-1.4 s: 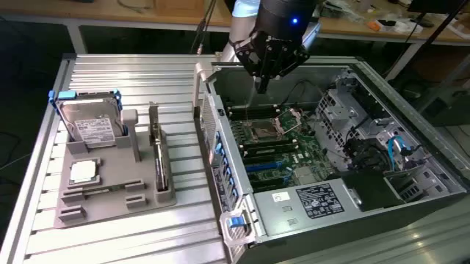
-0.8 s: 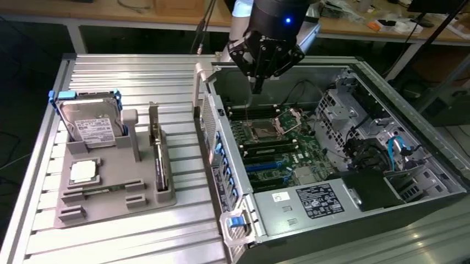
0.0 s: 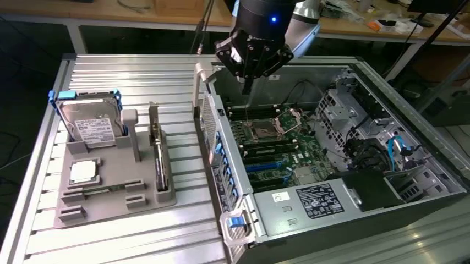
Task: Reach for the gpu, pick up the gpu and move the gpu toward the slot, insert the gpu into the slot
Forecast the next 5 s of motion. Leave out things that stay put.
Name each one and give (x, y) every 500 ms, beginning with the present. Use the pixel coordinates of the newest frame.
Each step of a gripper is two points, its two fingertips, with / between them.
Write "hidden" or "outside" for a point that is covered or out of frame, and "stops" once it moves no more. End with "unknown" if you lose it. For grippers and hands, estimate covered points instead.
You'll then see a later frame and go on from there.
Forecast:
gripper: (246, 90)/(245, 90) (240, 90)/(240, 90) (234, 90)/(234, 90) (228, 91)/(228, 91) (223, 91)/(222, 91) (218, 91)/(217, 91) (212, 91)/(212, 91) (206, 92)/(206, 92) (200, 92)/(199, 92) (193, 92)/(192, 92) (184, 93)/(184, 93)

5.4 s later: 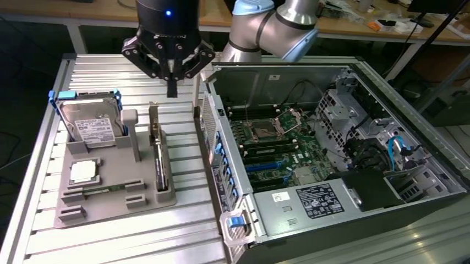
gripper: (174, 93)/(174, 93) (164, 94)/(164, 94) (155, 94)/(154, 94) (145, 95)/(145, 95) (143, 95)/(142, 95) (143, 95)/(142, 95) (143, 95)/(142, 95) (142, 95)/(142, 95) (142, 95)/(142, 95) (142, 95)/(141, 95) (148, 94)/(135, 96)

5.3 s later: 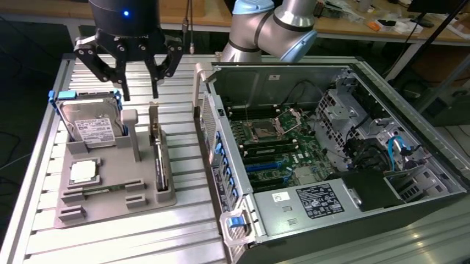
gripper: (152, 94)/(131, 96) (153, 96)/(128, 99) (154, 101)/(129, 103) (156, 106)/(131, 108) (161, 109)/(137, 111) (161, 113)/(138, 116) (162, 118)/(139, 121) (162, 123)/(139, 126) (162, 127)/(140, 130) (163, 132)/(141, 135) (165, 135)/(144, 138)

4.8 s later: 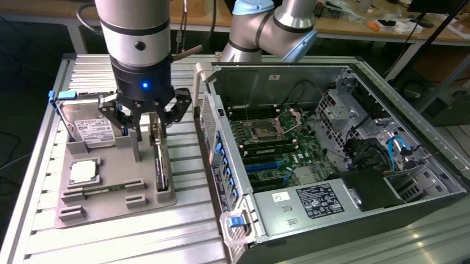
gripper: (164, 134)/(142, 137) (166, 136)/(145, 139) (167, 140)/(146, 143) (167, 144)/(146, 147) (167, 147)/(147, 150) (168, 150)/(147, 153) (168, 153)/(148, 156) (169, 153)/(149, 157) (169, 153)/(149, 157) (169, 153)/(149, 157) (165, 154)/(153, 157)

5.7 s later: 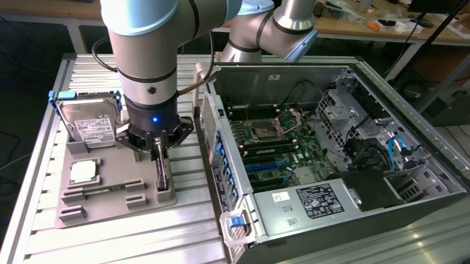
graphics card: (160, 165) (160, 164) (160, 164) (160, 163) (160, 162) (160, 161) (159, 159) (159, 156) (159, 153) (158, 148) (158, 143)
gripper: (164, 155)/(155, 156) (164, 155)/(155, 156) (164, 153)/(155, 155) (163, 152)/(155, 153) (163, 151)/(155, 153) (163, 151)/(155, 152) (163, 149)/(154, 150) (163, 146)/(154, 147) (163, 142)/(153, 143) (162, 137)/(153, 139) (162, 133)/(152, 134)

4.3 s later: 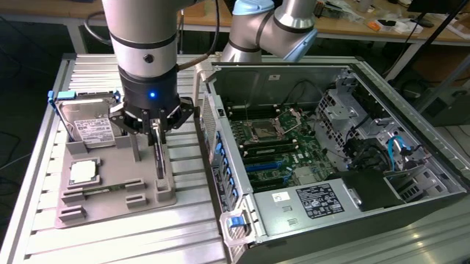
graphics card: (159, 150) (158, 145) (157, 139) (157, 132) (156, 124) (155, 117) (155, 109) (154, 102) (154, 96) (154, 90) (153, 84)
gripper: (162, 139)/(153, 141) (162, 135)/(152, 136) (162, 130)/(152, 131) (161, 122)/(151, 123) (160, 115)/(150, 116) (160, 108)/(149, 109) (159, 101)/(148, 102) (159, 93)/(147, 95) (158, 86)/(146, 87) (157, 78)/(145, 79) (157, 70)/(144, 71)

